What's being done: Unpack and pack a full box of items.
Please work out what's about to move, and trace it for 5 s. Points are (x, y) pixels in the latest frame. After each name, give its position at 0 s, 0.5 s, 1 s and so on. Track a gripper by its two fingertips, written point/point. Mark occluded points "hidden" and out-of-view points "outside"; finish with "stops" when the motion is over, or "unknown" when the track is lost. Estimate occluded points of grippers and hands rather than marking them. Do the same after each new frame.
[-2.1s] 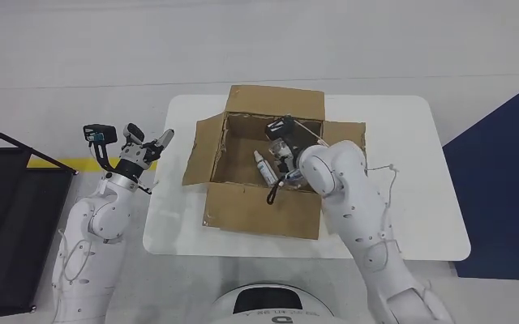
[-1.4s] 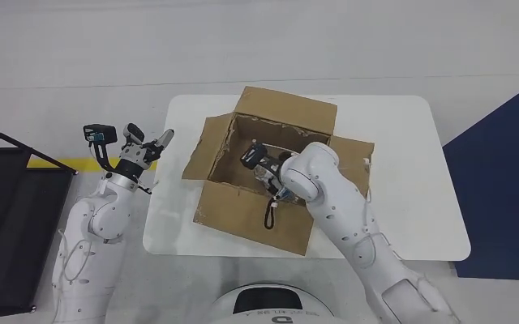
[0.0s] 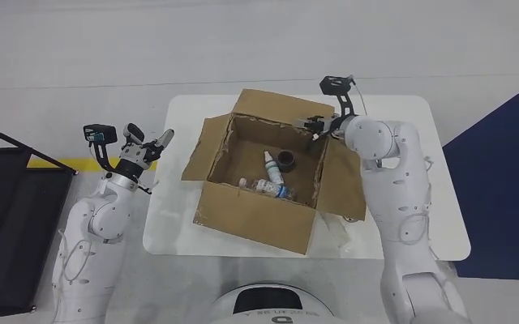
cardboard box: (266, 168) (253, 172) (251, 173) (248, 173) (241, 173) stops
clear water bottle: (267, 189) (257, 194) (255, 195) (253, 195) (246, 196) stops
small white spray bottle: (273, 168) (259, 174) (257, 175) (255, 175) (248, 176) stops
black cylindrical cup: (285, 160) (270, 165) (268, 166) (265, 166) (259, 166) stops
clear packing tape strip: (330, 219) (327, 218) (326, 218) (324, 218) (320, 217) stops
robot's right gripper: (291, 122)/(330, 121) (273, 122)/(312, 118) (327, 135)/(363, 136) (323, 155)/(360, 156) (305, 161)/(324, 160) (321, 166)/(352, 166) (351, 205)/(373, 201) (345, 209)/(359, 206) (350, 214)/(356, 213) (360, 201)/(361, 201) (352, 206)/(368, 205)

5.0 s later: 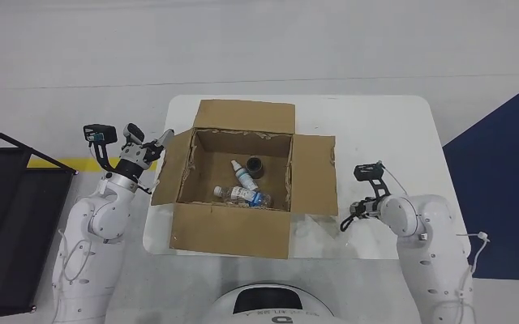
round metal flange: (358, 210) (358, 210) (358, 210) (352, 192) (345, 174) (338, 156) (285, 174) (256, 183) (263, 180) (269, 178) (270, 177)
robot's right gripper: (352, 206)/(368, 205) (351, 207)/(369, 206) (356, 209)/(368, 209) (360, 205)/(366, 205) (368, 169)/(372, 171) (341, 153)/(342, 153) (264, 173)/(269, 170) (254, 180)/(258, 176) (265, 174)/(270, 171) (256, 174)/(279, 158) (270, 152)/(290, 140)

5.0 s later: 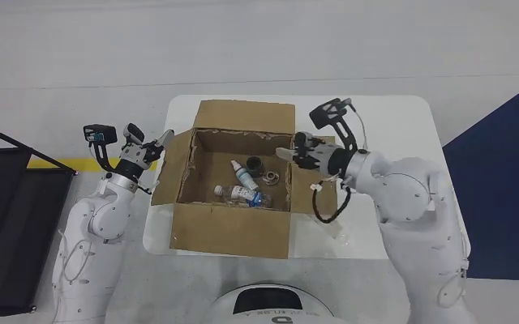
robot's left gripper: (134, 126)/(173, 131) (135, 125)/(175, 131) (134, 124)/(176, 129) (111, 137)/(150, 133) (104, 160)/(145, 161) (121, 159)/(163, 170) (131, 157)/(170, 173) (114, 139)/(152, 157) (152, 130)/(193, 159) (170, 129)/(208, 163) (167, 127)/(206, 160)
robot's right gripper: (277, 150)/(296, 139) (329, 149)/(349, 145) (328, 156)/(329, 160) (306, 162)/(305, 161) (259, 168)/(274, 166) (251, 172)/(280, 168) (252, 172)/(279, 167) (254, 173)/(279, 167) (254, 173)/(279, 167) (256, 140)/(274, 141) (289, 98)/(291, 117)

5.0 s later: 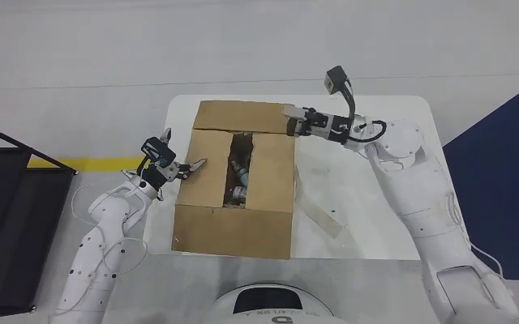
robot's left gripper: (167, 127)/(206, 160) (167, 127)/(206, 160) (156, 125)/(199, 155) (121, 119)/(166, 142) (161, 127)/(201, 152) (163, 128)/(204, 153) (173, 131)/(212, 157) (175, 132)/(213, 158) (176, 131)/(214, 157) (177, 131)/(215, 158) (135, 107)/(180, 126)
robot's right gripper: (281, 108)/(285, 123) (290, 89)/(303, 117) (300, 88)/(286, 116) (281, 121)/(278, 140) (282, 124)/(276, 137) (282, 144)/(275, 153) (301, 193)/(303, 201) (289, 217)/(292, 227) (300, 224)/(295, 234) (297, 217)/(287, 229) (300, 206)/(281, 218)

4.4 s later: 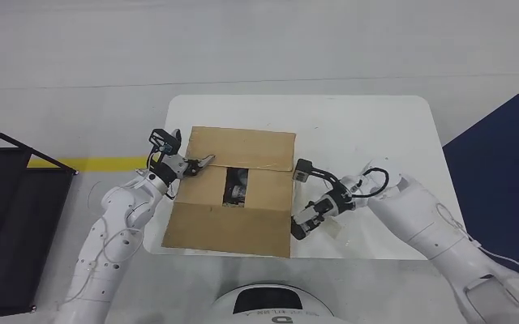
cardboard box: (234, 185) (235, 181) (236, 177) stops
robot's left gripper: (178, 131)/(215, 157) (152, 114)/(194, 135) (123, 119)/(168, 136) (134, 138)/(175, 152) (156, 140)/(194, 158) (144, 127)/(185, 143) (166, 129)/(207, 153) stops
robot's right gripper: (295, 220)/(288, 232) (300, 209)/(283, 222) (293, 178)/(275, 191) (280, 149)/(272, 167) (280, 145)/(273, 163) (279, 143)/(273, 163) (289, 138)/(278, 157) (308, 128)/(292, 145) (313, 128)/(308, 136) (297, 155)/(309, 154) (296, 197)/(320, 179)

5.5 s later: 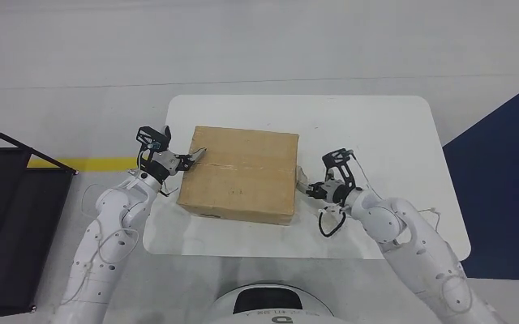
clear packing tape strip: (313, 195) (316, 180) (319, 164) (304, 166) (288, 167) (285, 175) (299, 192) (310, 206) (310, 205) (307, 199) (300, 194)
robot's right gripper: (292, 185)/(323, 173) (296, 162)/(326, 158) (304, 163)/(331, 157) (284, 165)/(319, 150) (224, 195)/(260, 169) (211, 197)/(245, 160) (247, 184)/(275, 153) (282, 183)/(309, 162) (304, 186)/(350, 171) (292, 196)/(338, 175) (283, 178)/(329, 162)

